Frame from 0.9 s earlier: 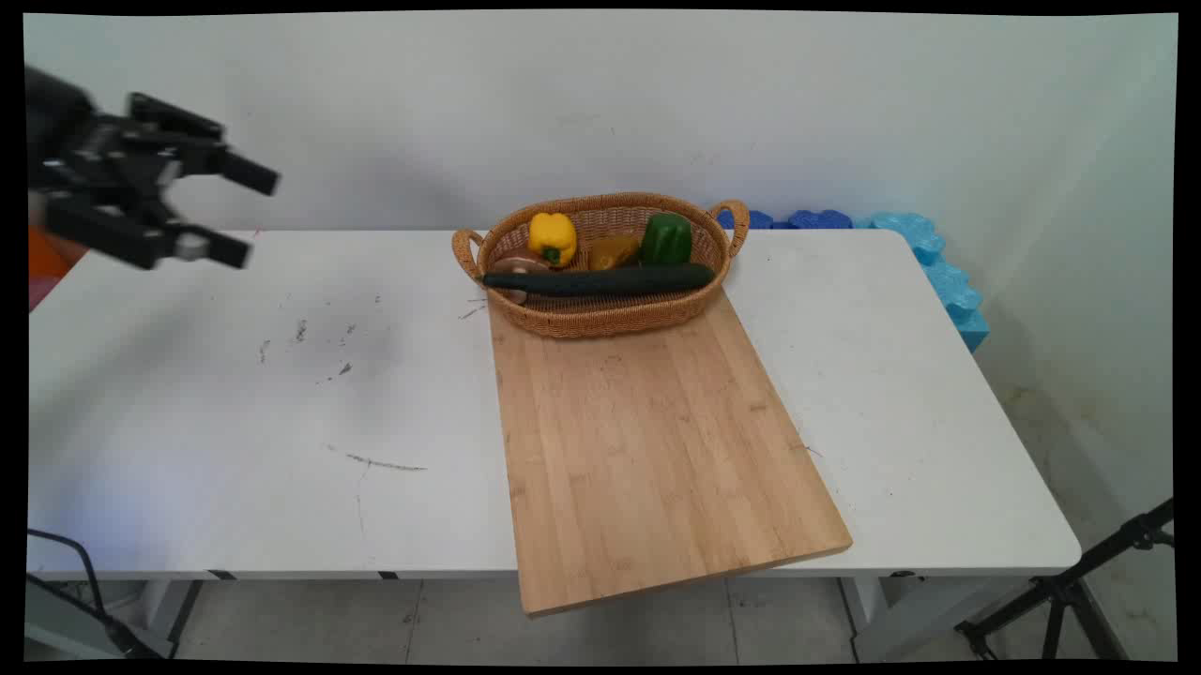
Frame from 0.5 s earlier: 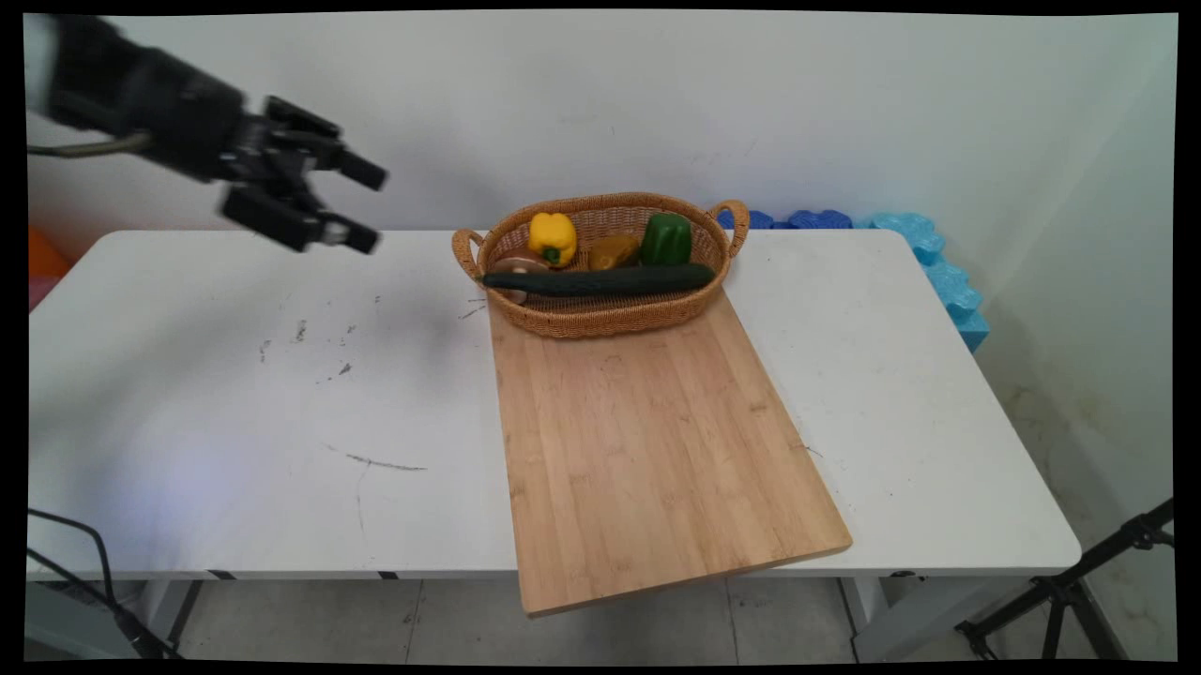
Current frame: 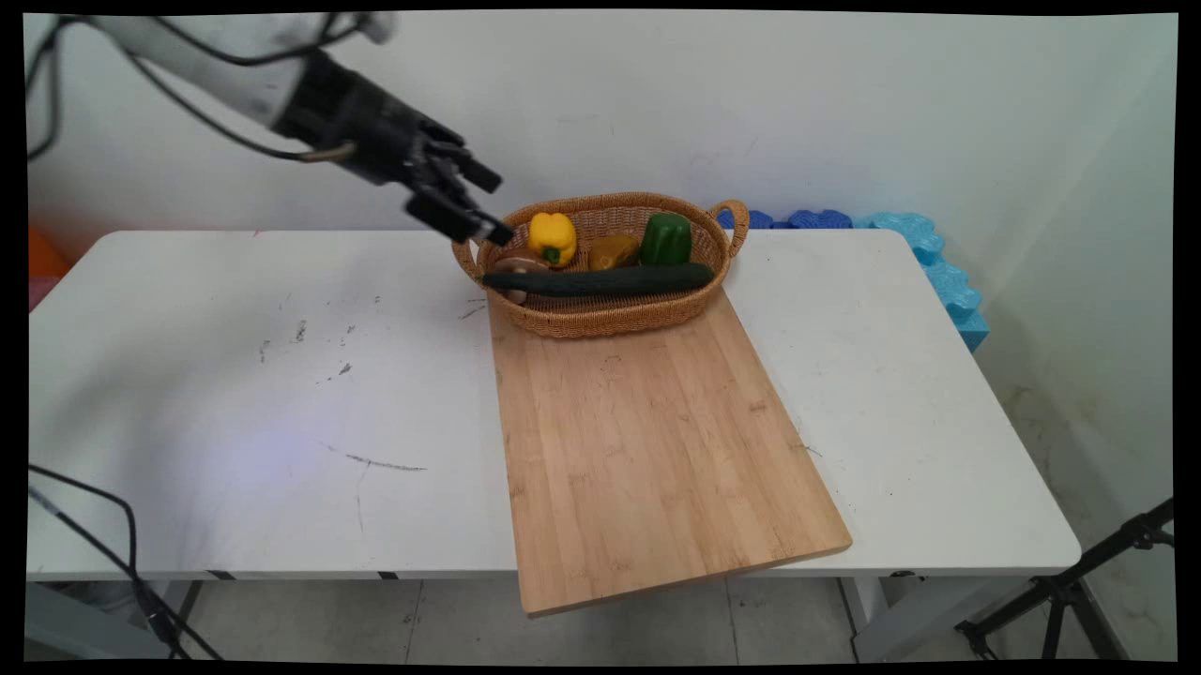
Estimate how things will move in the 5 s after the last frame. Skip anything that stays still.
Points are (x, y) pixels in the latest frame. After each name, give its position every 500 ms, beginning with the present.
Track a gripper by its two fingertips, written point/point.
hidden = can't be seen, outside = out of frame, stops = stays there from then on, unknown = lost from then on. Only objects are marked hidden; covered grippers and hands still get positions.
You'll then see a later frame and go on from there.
long dark green cucumber: (600, 281) (600, 281) (600, 281) (600, 281) (600, 281) (602, 279) (603, 276) (605, 267) (606, 245) (607, 223) (611, 237)
black robot gripper: (509, 238)/(497, 184) (545, 250)/(533, 201) (582, 263)/(568, 219) (592, 277)/(577, 237) (594, 289)/(582, 251) (598, 288)/(588, 257) (603, 282)/(594, 259) (606, 270)/(601, 254) (606, 248)/(608, 232) (606, 225)/(615, 211) (609, 239)/(622, 226)

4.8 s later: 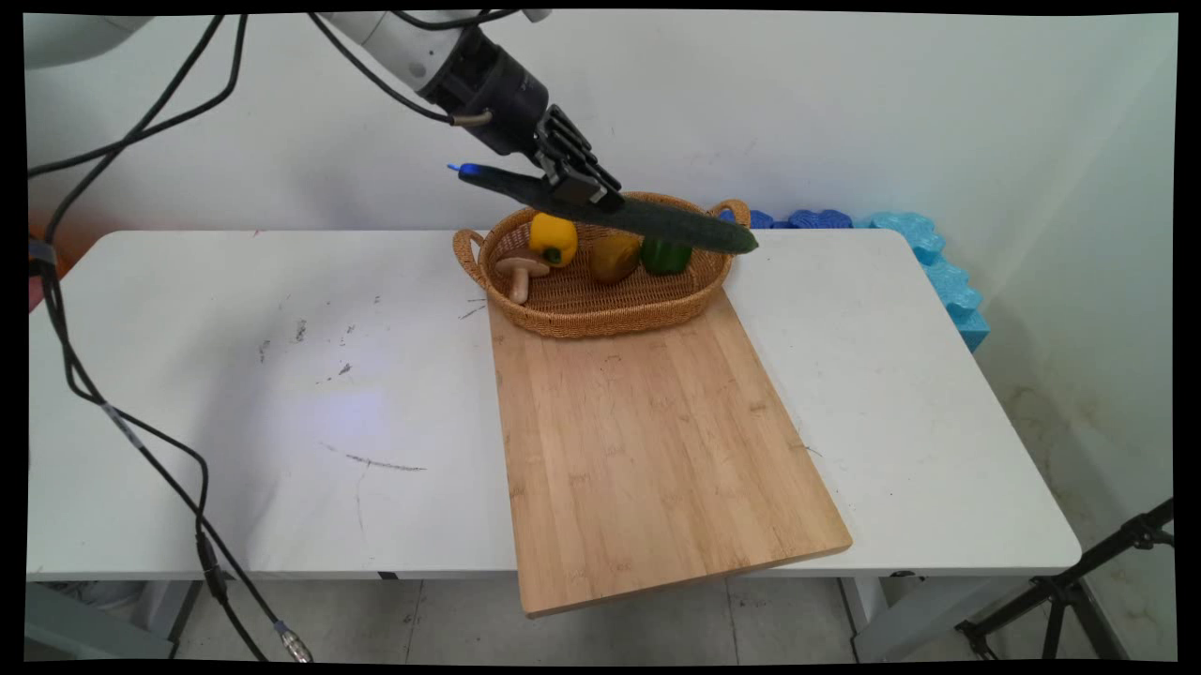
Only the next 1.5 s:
long dark green cucumber: (608, 210) (617, 277) (625, 344) (630, 392)
black robot gripper: (606, 212)/(619, 199) (612, 281)/(626, 267) (619, 349)/(633, 335) (620, 399)/(636, 384)

